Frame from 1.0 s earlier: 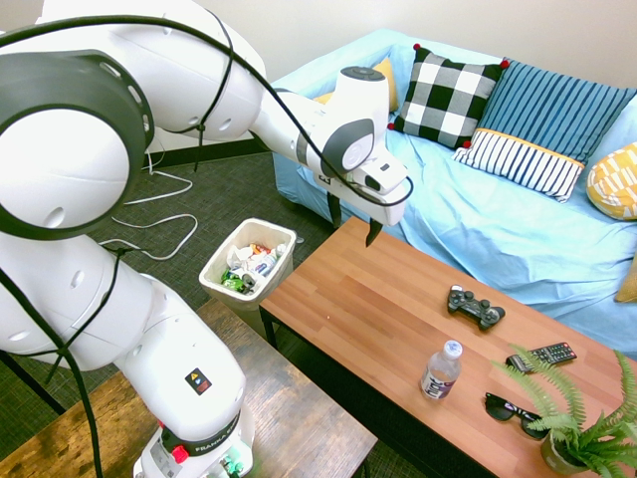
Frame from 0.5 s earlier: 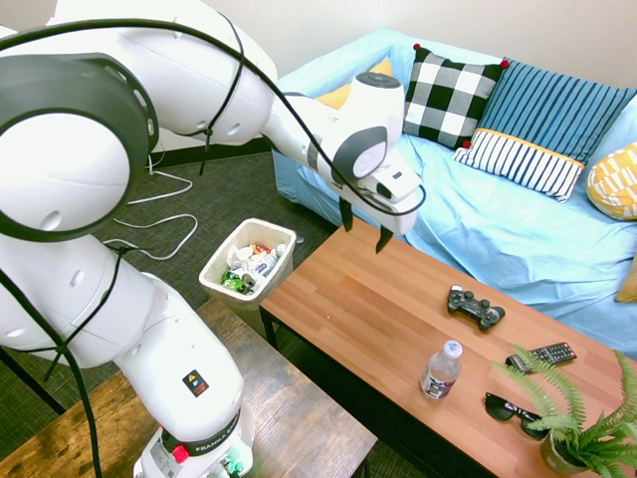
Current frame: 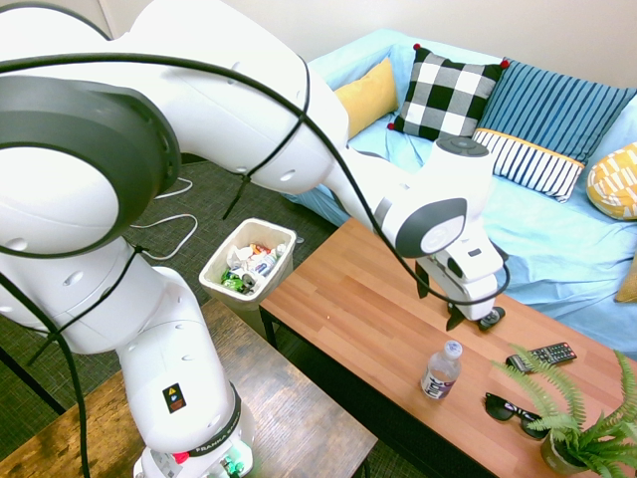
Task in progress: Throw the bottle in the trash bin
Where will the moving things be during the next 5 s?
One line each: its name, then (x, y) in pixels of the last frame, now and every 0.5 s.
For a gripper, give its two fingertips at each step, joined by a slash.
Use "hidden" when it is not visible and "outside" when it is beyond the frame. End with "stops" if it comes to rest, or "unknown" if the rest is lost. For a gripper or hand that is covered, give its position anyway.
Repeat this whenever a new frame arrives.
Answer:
clear plastic water bottle: (441, 371) (441, 371) (441, 371) (441, 371) (440, 370) (441, 327) (421, 283) (341, 251) (261, 218) (259, 230) (268, 248)
gripper: (451, 325)/(426, 295) (456, 362)/(436, 330) (461, 370)/(442, 338) (460, 373)/(441, 341) (456, 368)/(442, 343) (454, 361)/(446, 347) (428, 240)/(419, 231) (305, 168)/(298, 164) (246, 192)/(240, 189) (237, 207)/(231, 204) (246, 203)/(237, 199)

